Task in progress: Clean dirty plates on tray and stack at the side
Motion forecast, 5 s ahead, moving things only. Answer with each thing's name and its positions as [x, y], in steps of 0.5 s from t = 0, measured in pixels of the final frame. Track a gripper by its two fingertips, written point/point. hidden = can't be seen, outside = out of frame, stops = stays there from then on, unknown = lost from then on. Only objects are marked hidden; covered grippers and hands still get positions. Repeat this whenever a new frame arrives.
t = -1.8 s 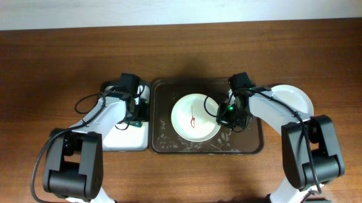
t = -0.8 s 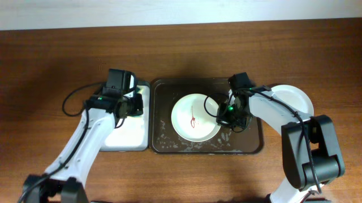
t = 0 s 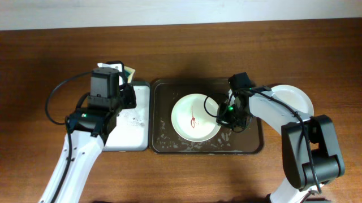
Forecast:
green and yellow sponge: [124, 78] [120, 72] [124, 80] [138, 105] [160, 104] [174, 105] [189, 107] [194, 111] [199, 117] [194, 113] [194, 111]
robot's left gripper: [124, 88]/[124, 88] [121, 82]/[121, 82] [121, 88]/[121, 88] [136, 113]/[137, 113] [166, 106]/[166, 106] [197, 117]/[197, 117] [192, 116]/[192, 116] [198, 125]/[198, 125] [194, 117]/[203, 119] [186, 111]/[200, 114] [194, 110]/[195, 110]

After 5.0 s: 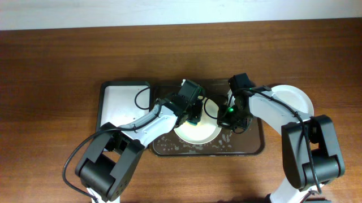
white plate: [197, 120] [197, 122] [197, 124] [199, 122] [200, 119] [215, 106] [223, 97] [222, 93] [227, 88] [233, 87] [260, 87]
green and yellow sponge: [194, 111] [195, 115] [195, 120] [168, 116] [141, 113] [128, 113] [126, 114] [126, 114] [126, 113] [127, 113] [129, 113]
robot's left gripper: [194, 110]/[195, 110] [190, 125]/[191, 125] [196, 120]/[197, 120] [176, 113]/[176, 113] [139, 107]/[139, 107] [125, 114]/[125, 114] [126, 114]/[126, 114] [126, 112]/[126, 112] [126, 111]/[126, 111] [126, 111]/[127, 111] [118, 111]/[136, 110]
robot's right gripper: [220, 127]/[220, 127] [220, 127]/[220, 127] [220, 127]/[220, 127] [218, 127]/[219, 127] [219, 123]/[219, 123] [243, 100]/[244, 100] [241, 97]/[241, 97] [244, 93]/[244, 93] [249, 87]/[249, 87] [249, 87]/[249, 87] [284, 95]/[284, 95]

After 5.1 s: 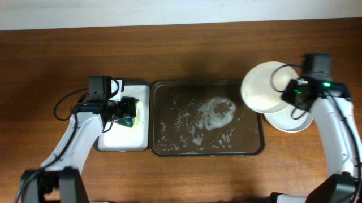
white plate: [270, 87] [280, 98] [288, 108] stops
robot's left gripper: [115, 109]/[136, 107] [112, 117]/[137, 113] [112, 119]/[137, 114] [111, 147]/[137, 140] [105, 140]/[135, 138] [102, 140]/[132, 139] stops
robot's right gripper: [297, 99]/[297, 99] [314, 112]/[314, 113] [268, 105]/[283, 113] [241, 121]/[261, 123] [253, 128]/[283, 126] [255, 129]/[286, 127] [260, 130]/[292, 127] [258, 121]/[290, 115] [251, 124]/[280, 121] [254, 123]/[283, 121] [261, 122]/[290, 122]

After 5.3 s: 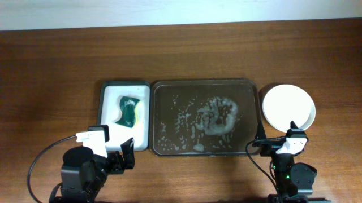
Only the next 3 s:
robot's left gripper: [102, 141]/[132, 140] [100, 144]/[130, 142] [95, 129]/[126, 130] [101, 127]/[132, 131] stops

